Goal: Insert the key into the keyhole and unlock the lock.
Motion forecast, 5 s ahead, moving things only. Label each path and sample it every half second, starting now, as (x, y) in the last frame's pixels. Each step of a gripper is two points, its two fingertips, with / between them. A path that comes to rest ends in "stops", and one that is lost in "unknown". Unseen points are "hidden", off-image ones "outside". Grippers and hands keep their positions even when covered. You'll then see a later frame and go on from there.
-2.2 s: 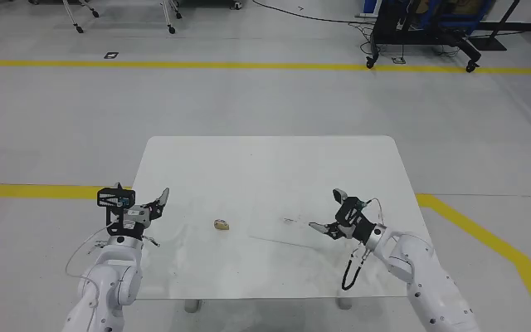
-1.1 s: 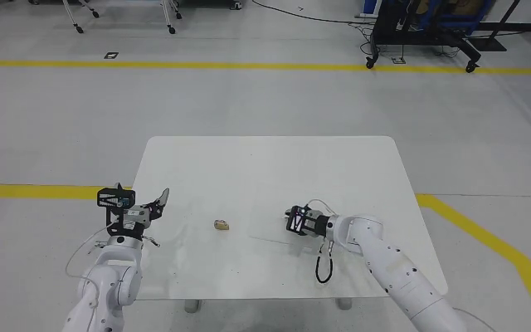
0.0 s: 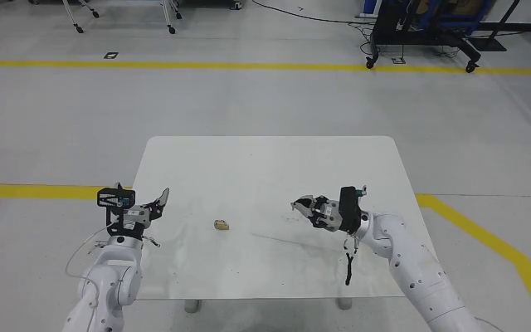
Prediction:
small silver key: (293, 206) (286, 202) (281, 196) (279, 189) (280, 182) (281, 180) (272, 183) (268, 182) stops
robot's left gripper: (121, 185)/(174, 192) (127, 185)/(179, 192) (177, 176)/(214, 186) (198, 181)/(227, 190) (240, 181)/(243, 188) (244, 180)/(246, 183) (264, 181)/(264, 190) (262, 179)/(261, 187) (268, 181)/(268, 185) stops
robot's right gripper: (293, 204)/(293, 204) (291, 206)/(291, 205) (286, 190)/(286, 190) (283, 192)/(283, 192) (290, 171)/(290, 171) (291, 171)/(291, 171) (280, 175)/(280, 175) (270, 175)/(270, 175) (273, 175)/(273, 175) stops

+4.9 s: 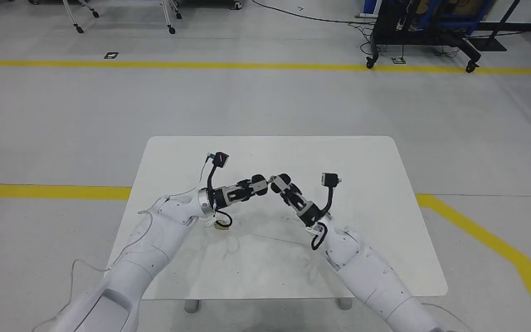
small silver key: (269, 181) (266, 181) (260, 180) (266, 204) (267, 215) (266, 220) (266, 222) (265, 223) (279, 216) (292, 208) (292, 208)
robot's left gripper: (268, 183)/(268, 183) (268, 183)/(268, 183) (257, 182)/(257, 182) (268, 206)/(268, 206) (264, 217)/(264, 217) (263, 221)/(263, 222) (264, 224)/(264, 224) (263, 222)/(263, 226) (241, 195)/(241, 214) (237, 198)/(241, 230) (208, 205)/(218, 243)
robot's right gripper: (274, 176)/(274, 176) (277, 180)/(278, 178) (277, 184)/(279, 178) (271, 223)/(281, 201) (270, 219)/(273, 210) (269, 224)/(271, 215) (267, 226)/(268, 224) (267, 224)/(267, 224) (294, 210)/(294, 210) stops

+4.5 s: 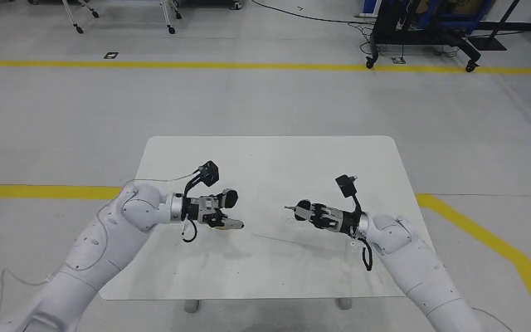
small silver key: (292, 208) (292, 208) (292, 208) (292, 208) (292, 207) (293, 198) (293, 189) (292, 181) (298, 177) (299, 180) (300, 184)
brass padlock: (222, 224) (222, 224) (222, 224) (224, 221) (227, 214) (231, 199) (236, 184) (249, 179) (265, 182) (272, 182) (282, 181)
robot's left gripper: (237, 198)/(241, 230) (208, 205)/(218, 243) (222, 220)/(225, 230) (223, 226)/(224, 227) (229, 210)/(230, 210) (240, 199)/(240, 199) (243, 169)/(243, 169) (256, 176)/(256, 176) (271, 176)/(272, 176) (275, 183)/(275, 182) (291, 179)/(291, 179)
robot's right gripper: (294, 210)/(294, 210) (294, 210)/(294, 210) (294, 210)/(294, 210) (294, 210)/(294, 210) (294, 210)/(294, 210) (292, 202)/(292, 202) (295, 187)/(295, 187) (291, 183)/(291, 183) (300, 179)/(300, 179) (298, 171)/(299, 171) (301, 188)/(302, 188)

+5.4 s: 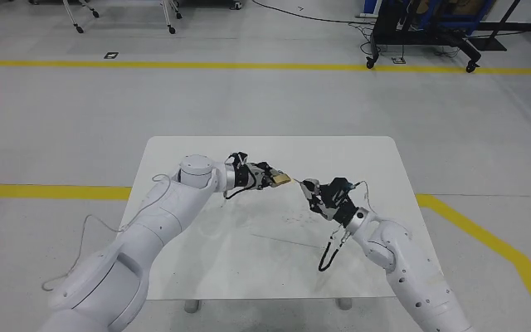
small silver key: (300, 183) (295, 188) (304, 170) (290, 176) (286, 189) (289, 188) (288, 188) (290, 186) (290, 186) (292, 179) (289, 182)
robot's right gripper: (299, 184)/(299, 184) (296, 189)/(296, 189) (304, 172)/(304, 172) (287, 173)/(288, 173) (289, 191)/(289, 191) (291, 189)/(291, 189) (289, 191)/(289, 190) (289, 188)/(289, 188) (289, 188)/(289, 188) (303, 173)/(303, 173) (289, 180)/(290, 180)

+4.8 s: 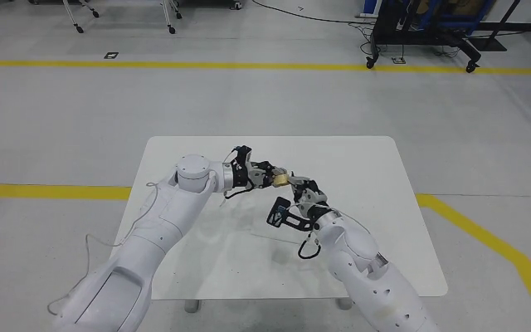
small silver key: (290, 176) (286, 191) (284, 192) (284, 191) (285, 187) (285, 184) (284, 180) (284, 177) (285, 178) stops
robot's left gripper: (287, 173)/(287, 173) (285, 171)/(285, 171) (285, 171)/(285, 171) (285, 172)/(285, 172) (286, 173)/(286, 173) (286, 174)/(286, 173) (283, 169)/(283, 169) (282, 162)/(282, 161) (284, 164)/(284, 163) (285, 167)/(285, 167) (288, 172)/(288, 172)
robot's right gripper: (291, 178)/(291, 177) (286, 193)/(286, 193) (283, 197)/(283, 197) (285, 192)/(285, 192) (285, 190)/(285, 190) (286, 187)/(286, 187) (281, 201)/(295, 169) (276, 213)/(297, 171) (286, 228)/(288, 204) (285, 202)/(285, 201) (285, 192)/(285, 191)

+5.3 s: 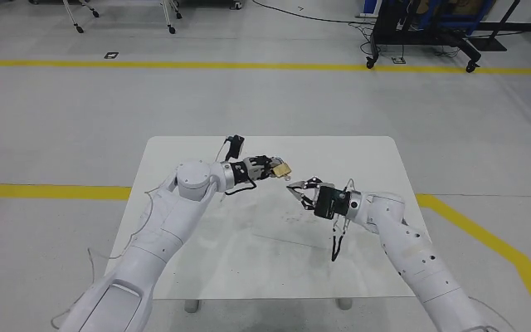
small silver key: (286, 176) (285, 175) (285, 174) (286, 175) (289, 176) (290, 177) (290, 179) (292, 185) (290, 212) (282, 222) (280, 222)
brass padlock: (280, 168) (280, 166) (279, 165) (280, 167) (282, 167) (282, 167) (284, 169) (286, 175) (285, 201) (280, 212) (279, 212)
robot's left gripper: (282, 162)/(282, 162) (279, 158)/(279, 158) (281, 161)/(281, 160) (281, 161)/(282, 161) (285, 161)/(285, 161) (285, 160)/(285, 159) (284, 159)/(284, 159) (286, 162)/(286, 162) (287, 192)/(287, 192) (281, 205)/(281, 205) (271, 204)/(295, 197)
robot's right gripper: (285, 188)/(285, 187) (283, 191)/(291, 177) (284, 184)/(291, 172) (285, 177)/(285, 177) (288, 177)/(289, 177) (289, 179)/(289, 178) (284, 191)/(298, 170) (285, 205)/(311, 167) (290, 210)/(322, 163) stops

